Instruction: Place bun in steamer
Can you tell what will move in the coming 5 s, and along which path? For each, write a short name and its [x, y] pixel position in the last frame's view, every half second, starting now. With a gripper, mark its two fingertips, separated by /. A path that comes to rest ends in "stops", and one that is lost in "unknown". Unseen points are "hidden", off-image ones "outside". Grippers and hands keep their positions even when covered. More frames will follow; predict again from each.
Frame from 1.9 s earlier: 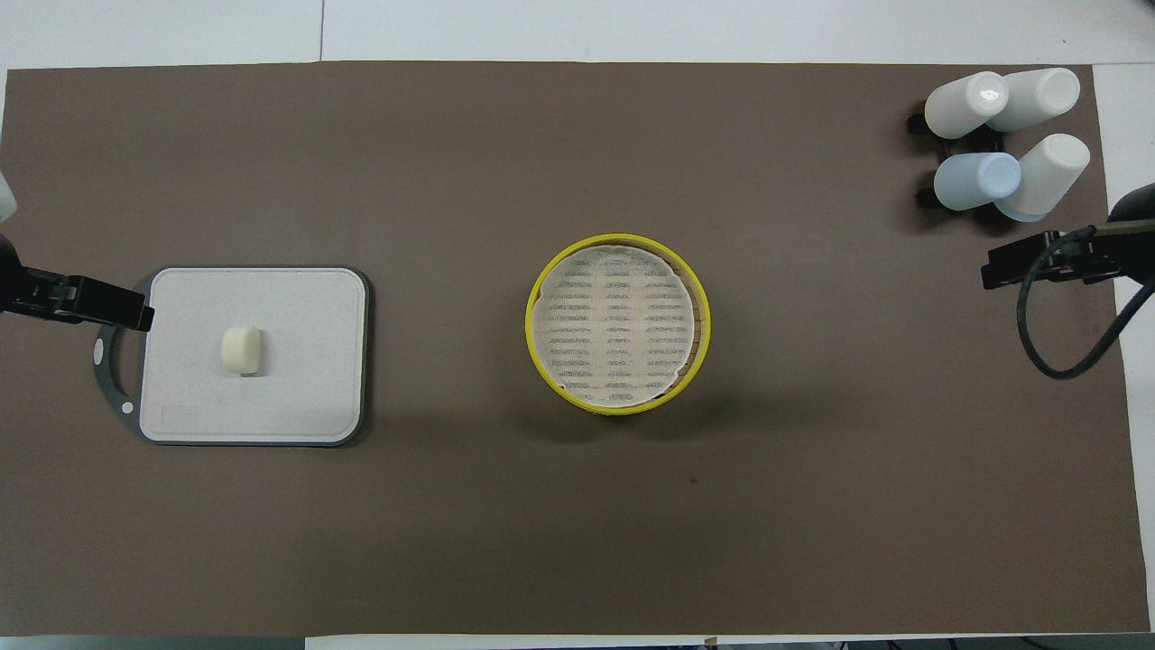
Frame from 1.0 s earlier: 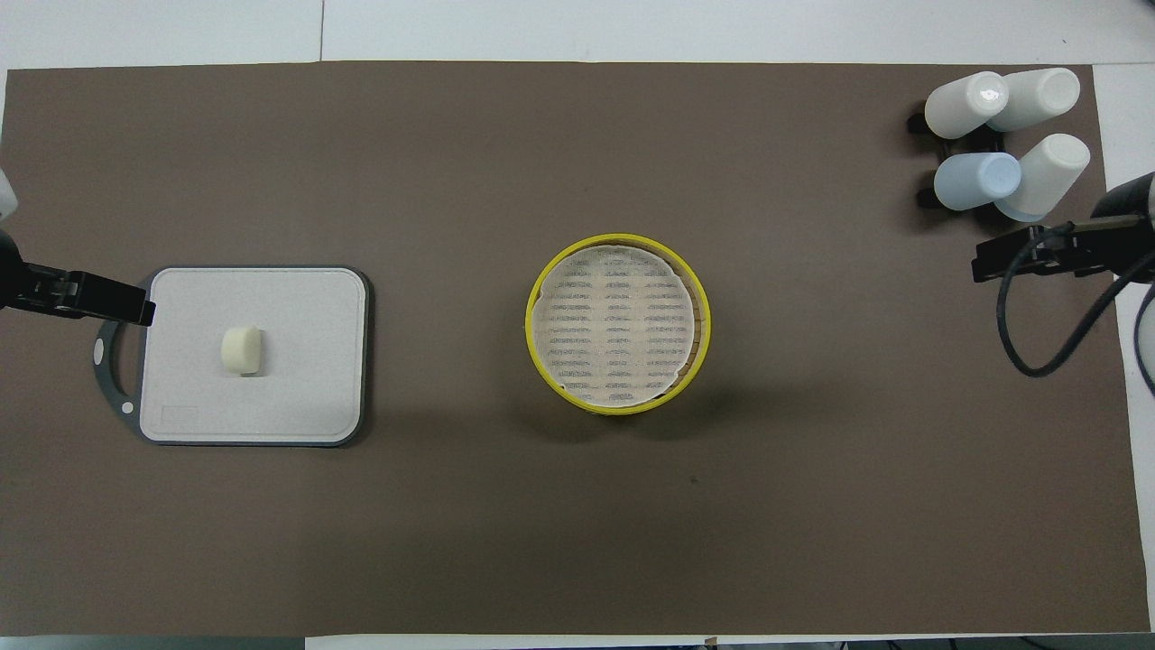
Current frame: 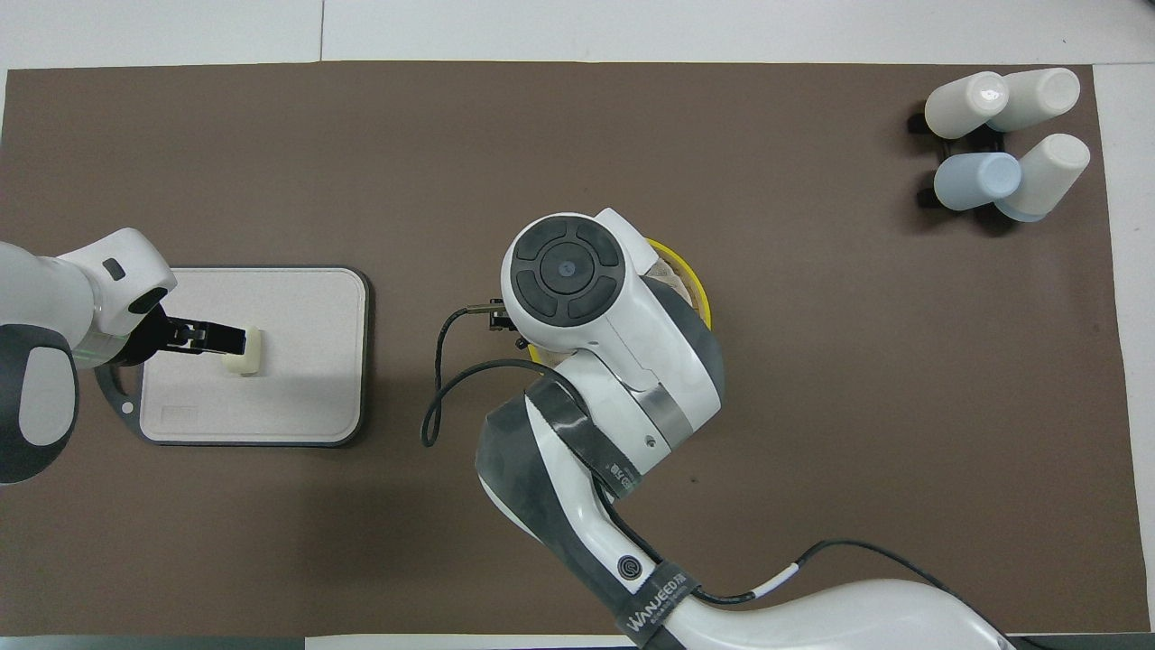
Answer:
small white bun: [242, 350] [242, 350] [245, 350] [247, 349] [247, 335] [380, 297] hidden hidden hidden [599, 329] hidden
yellow-rimmed woven steamer lid: [617, 323] [617, 323] [628, 314] [633, 309] hidden [895, 162] [896, 171] [905, 184] [894, 194] [882, 198] [789, 236]
robot's left gripper: [242, 347]/[172, 345] [262, 343]/[197, 341] [269, 349]/[214, 347] [257, 348]/[234, 347] [270, 311]/[249, 313] [431, 268]/[407, 272] [594, 318]/[572, 320] [613, 325]/[586, 328] [600, 302]/[534, 316] [436, 258]/[362, 280] [217, 255]/[133, 274]
robot's right gripper: [579, 323]/[507, 323] [561, 327]/[493, 327] [538, 326]/[520, 326] [595, 240]/[589, 239] [789, 156]/[782, 156] [811, 151]/[804, 151] [820, 166]/[814, 166] [821, 175]/[814, 175] [807, 186]/[800, 186] [772, 194]/[765, 193] [620, 247]/[613, 246]

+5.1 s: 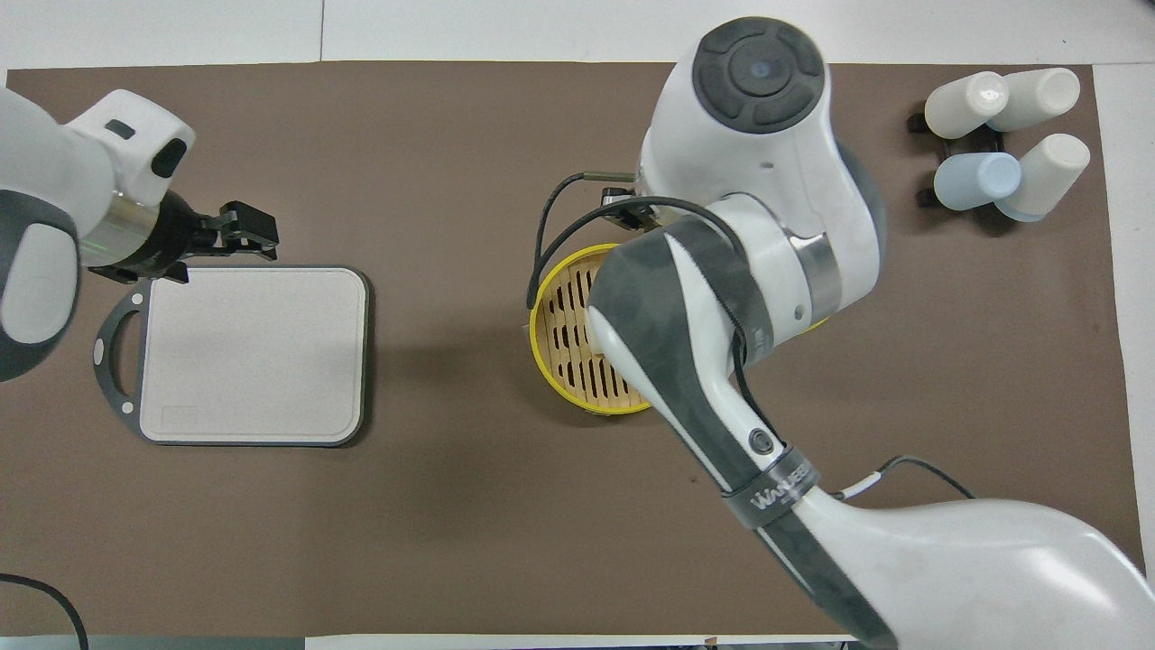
yellow-rimmed woven steamer lid: [756, 249] [631, 304] [617, 317] stops
robot's left gripper: [166, 264]/[81, 280] [112, 290]/[21, 302] [114, 296]/[16, 304] [122, 301]/[22, 305] [114, 299]/[12, 302] stops
robot's right gripper: [591, 262]/[585, 261] [534, 294]/[528, 294] [525, 306]/[519, 305] [527, 307]/[521, 306] [530, 310]/[525, 309] [530, 310]/[525, 310] [557, 306]/[509, 298] [797, 192]/[714, 198] [1001, 180]/[915, 186] [1023, 232]/[938, 234] [1039, 243]/[952, 245]

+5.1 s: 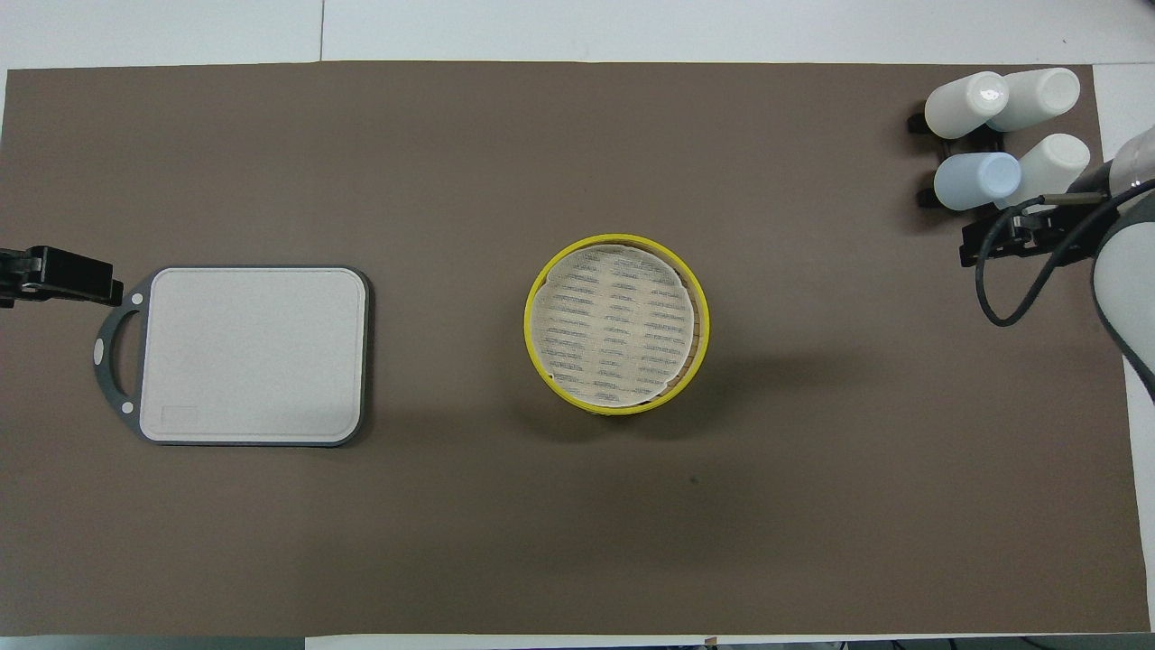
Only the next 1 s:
robot's right gripper: [1053, 255]/[965, 256] [1065, 293]/[977, 294] [1096, 284]/[1003, 286]

